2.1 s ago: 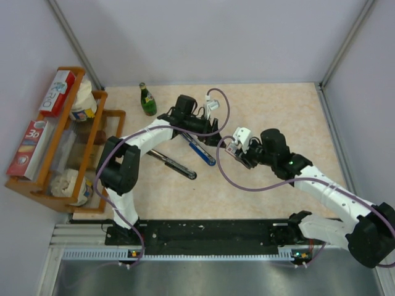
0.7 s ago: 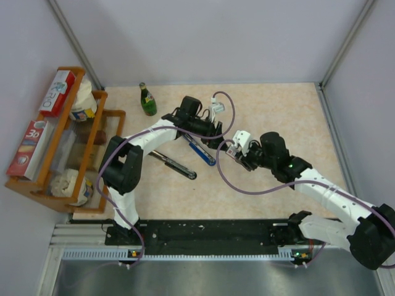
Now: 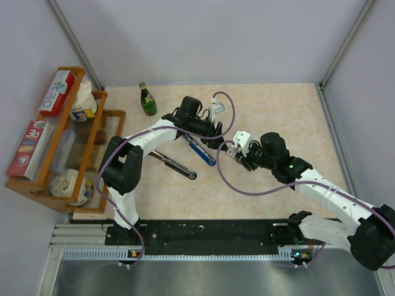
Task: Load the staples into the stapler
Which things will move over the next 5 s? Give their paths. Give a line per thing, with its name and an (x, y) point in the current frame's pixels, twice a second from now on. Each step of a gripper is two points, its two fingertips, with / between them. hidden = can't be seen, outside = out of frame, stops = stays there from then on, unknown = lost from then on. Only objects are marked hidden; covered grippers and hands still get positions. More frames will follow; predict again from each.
robot's left gripper: (223, 144)/(229, 149) (224, 146)/(230, 151) (225, 147)/(230, 152) (226, 147)/(232, 153) (227, 149)/(231, 154) (228, 150)/(229, 152) (227, 150)/(227, 150) (222, 142)/(224, 144) (228, 146)/(231, 149) (232, 152)/(235, 155) (233, 155)/(235, 156)

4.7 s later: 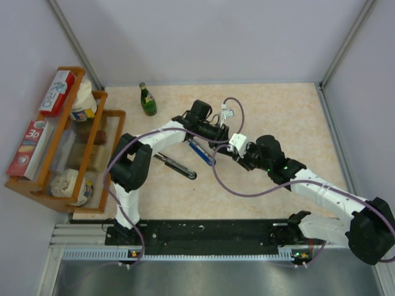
robot's left gripper: (232, 153)/(235, 155) (234, 155)/(234, 155) (232, 153)/(233, 154) (230, 150)/(231, 151) (231, 150)/(232, 151) (231, 150)/(232, 151) (231, 150)/(232, 150) (231, 149)/(232, 149) (229, 147)/(230, 147) stops

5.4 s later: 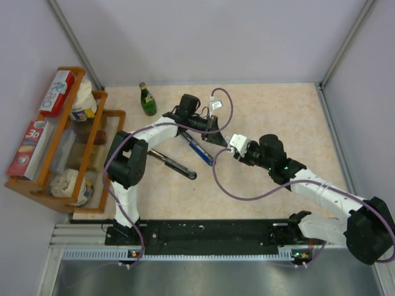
white staple box sleeve: (230, 143) (228, 140) (225, 134) (223, 132) (225, 135) (228, 140) (229, 146) stops
red-ended tray of staples: hidden hidden (235, 142) (239, 145) (248, 150) (251, 157) (251, 160) (251, 161) stops
robot's left gripper: (226, 144)/(227, 144) (225, 142)/(225, 142) (220, 135)/(221, 136) (218, 131)/(218, 131) (220, 136)/(220, 136) (224, 139)/(226, 139) (220, 136)/(226, 135) (202, 115)/(208, 115) (181, 127)/(188, 130) (162, 140)/(168, 140) (162, 140)/(169, 142)
robot's right gripper: (238, 152)/(241, 146) (237, 151)/(240, 144) (242, 151)/(245, 145) (246, 155)/(250, 149) (259, 156)/(263, 150) (259, 166)/(262, 161) (259, 169)/(263, 162) (263, 159)/(270, 149) (259, 154)/(266, 147) (261, 158)/(267, 151) (262, 155)/(269, 149)

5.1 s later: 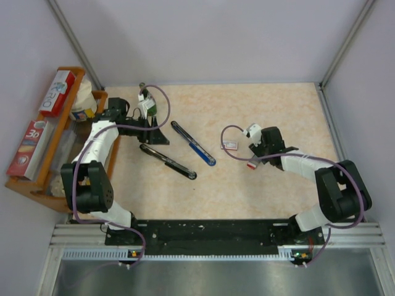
robot's right gripper: (263, 155)/(270, 149) (262, 153)/(269, 148) (256, 152)/(263, 142) (254, 160)/(258, 149) (254, 160)/(257, 152) (255, 161)/(258, 154) (255, 159)/(258, 153) (256, 159)/(260, 152) (257, 158)/(261, 150) (257, 158)/(263, 148) (258, 157)/(264, 146)

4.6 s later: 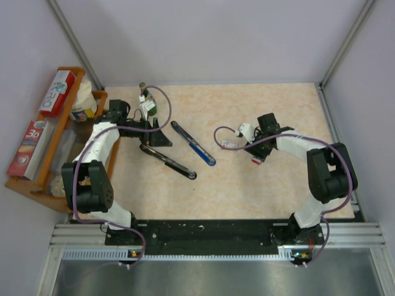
robot's left gripper: (164, 141)/(172, 144) (164, 141)/(172, 144) (164, 141)/(172, 144) (164, 141)/(172, 144) (155, 136)/(166, 143) (153, 146)/(165, 154) stops

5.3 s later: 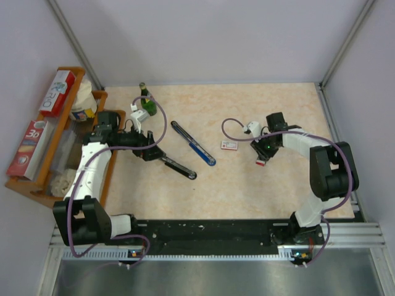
robot's right gripper: (261, 159)/(264, 154) (262, 157)/(265, 154) (265, 153)/(269, 150) (261, 149)/(265, 145) (250, 155)/(253, 150) (255, 147)/(260, 143) (257, 145)/(263, 140) (258, 146)/(263, 143) (260, 148)/(265, 144) (261, 149)/(265, 146) (262, 149)/(264, 147)

